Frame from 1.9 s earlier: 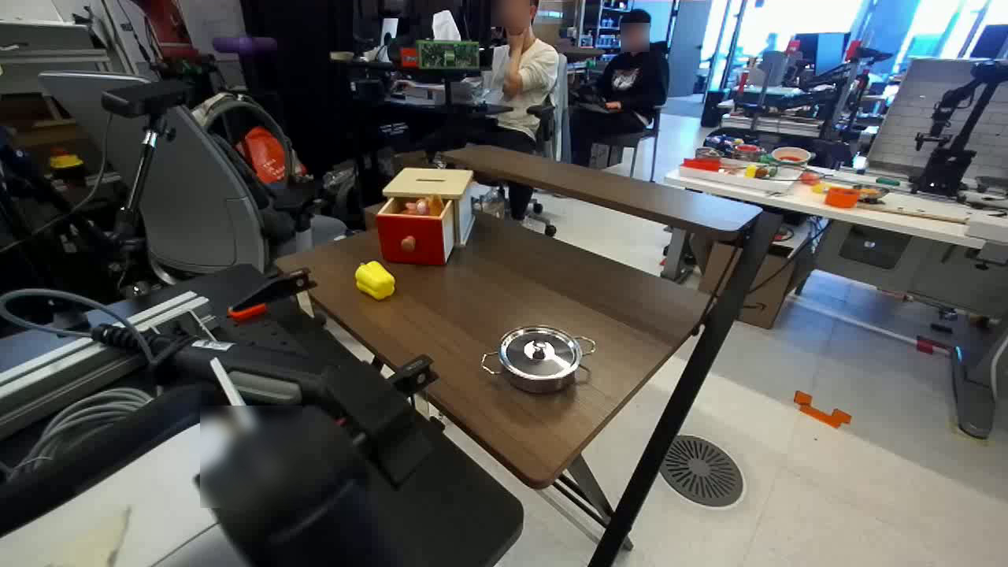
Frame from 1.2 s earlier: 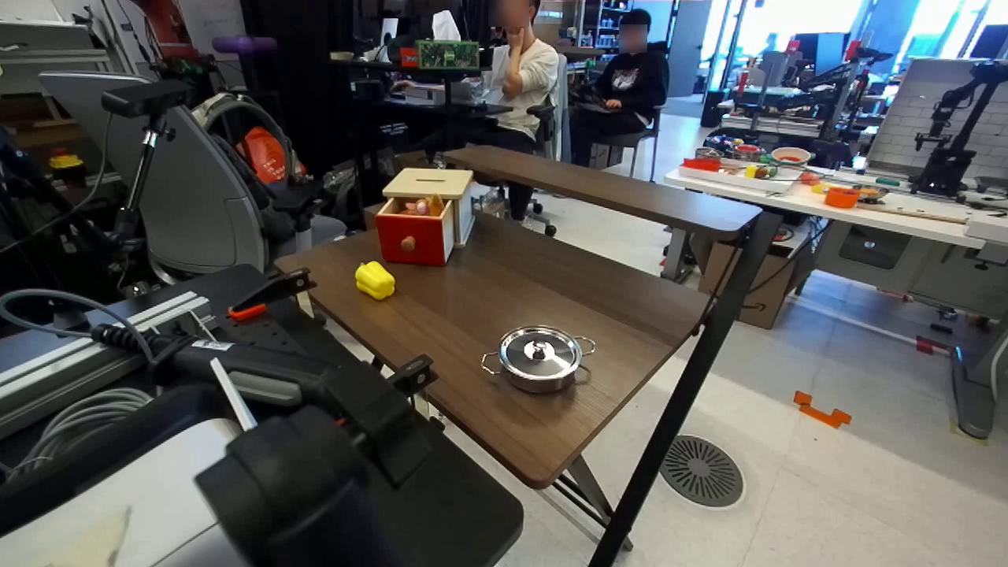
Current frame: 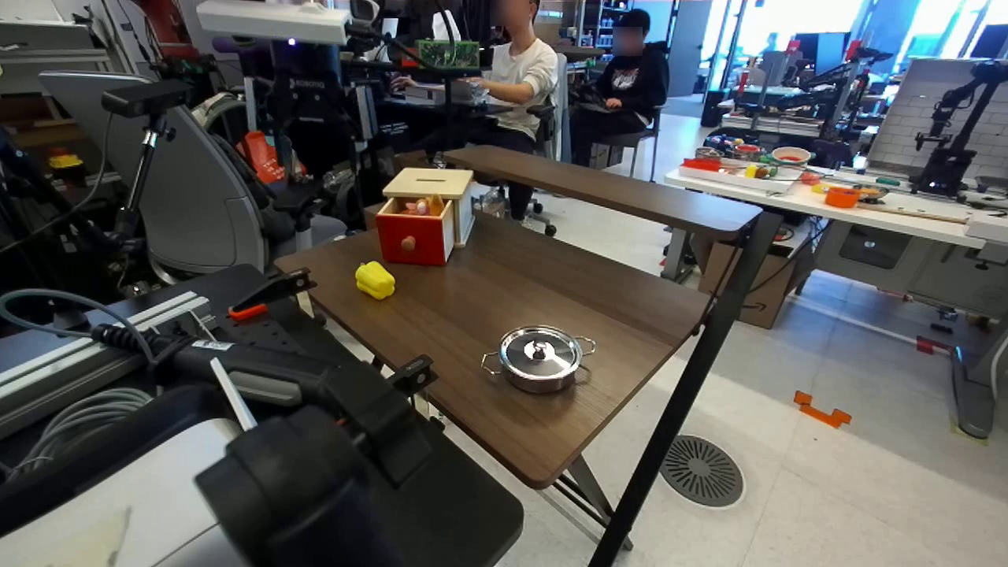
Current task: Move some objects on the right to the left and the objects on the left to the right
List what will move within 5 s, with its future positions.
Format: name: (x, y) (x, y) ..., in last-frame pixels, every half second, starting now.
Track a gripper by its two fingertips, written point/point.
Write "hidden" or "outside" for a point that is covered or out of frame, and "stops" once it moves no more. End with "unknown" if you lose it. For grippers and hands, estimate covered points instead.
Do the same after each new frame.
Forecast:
yellow toy bell pepper: (375, 280) (375, 280) (375, 280) (375, 280) (374, 280) (371, 280) (370, 280) (378, 277) (415, 258) (464, 248) (492, 256)
gripper: (355, 168)/(289, 164) (353, 198)/(287, 192) (382, 219)/(320, 222) (389, 246)/(332, 249) (385, 267)/(328, 268) (392, 268)/(338, 270) (385, 279)/(354, 281) (390, 279)/(360, 280) (427, 255)/(395, 254) (485, 251)/(453, 247) (516, 262)/(486, 256)

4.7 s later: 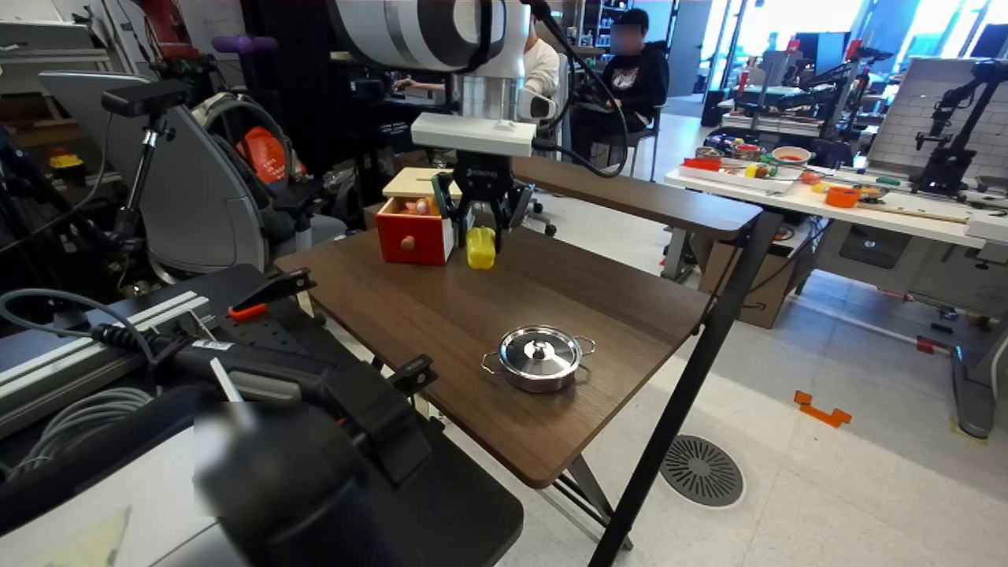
yellow toy bell pepper: (480, 247) (498, 260) (516, 272) (523, 277) (523, 277) (523, 277) (523, 277) (523, 277) (523, 277) hidden hidden
gripper: (497, 251)/(465, 247) (524, 270)/(495, 264) (538, 284)/(511, 276) (553, 282)/(505, 269) (547, 259)/(493, 246) (518, 284)/(457, 265) (513, 341)/(453, 314) (543, 347)/(490, 317) (550, 357)/(502, 326) (535, 356)/(517, 343) (532, 355)/(522, 348)

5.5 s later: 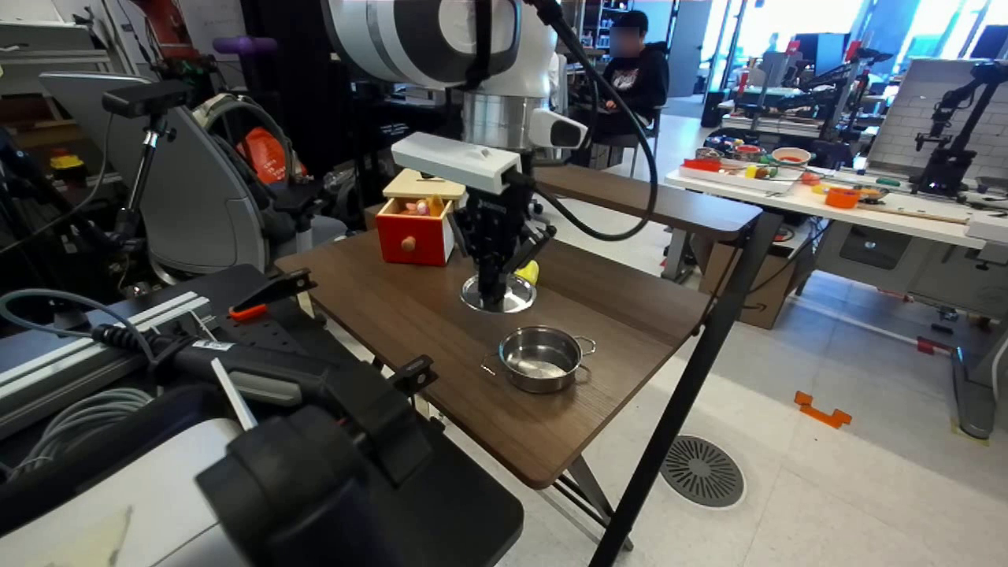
steel pot lid: (498, 293) (434, 263) (409, 296) (420, 311) (435, 314) stops
gripper: (499, 298)/(489, 293) (435, 263)/(424, 260) (411, 295)/(400, 292) (418, 318)/(408, 315) (437, 318)/(420, 313) (456, 295)/(412, 284) (474, 184)/(419, 181) (430, 144)/(378, 145) (430, 176)/(381, 175) (440, 195)/(393, 192) (451, 196)/(405, 193)

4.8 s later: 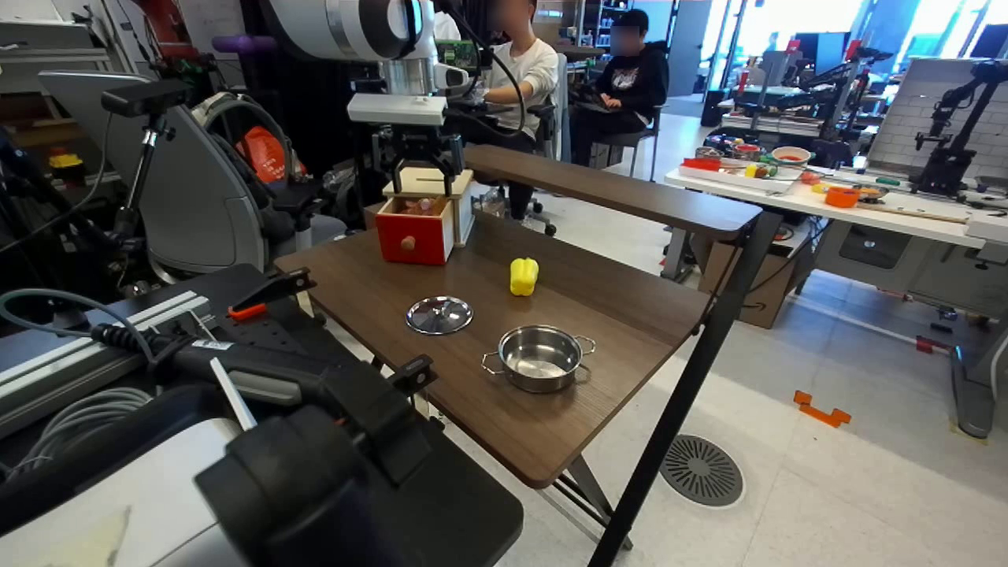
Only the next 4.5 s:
pink and orange plush toy: (419, 208) (419, 208) (422, 208) (425, 207) (451, 196) (484, 205) (527, 253) (544, 287) stops
gripper: (448, 195)/(402, 192) (449, 202)/(411, 200) (443, 205)/(431, 204) (439, 205)/(435, 205) (445, 186)/(441, 186) (500, 189)/(496, 189) (537, 248)/(532, 247) (562, 282)/(559, 281) (576, 299)/(554, 291) (587, 241)/(535, 227)

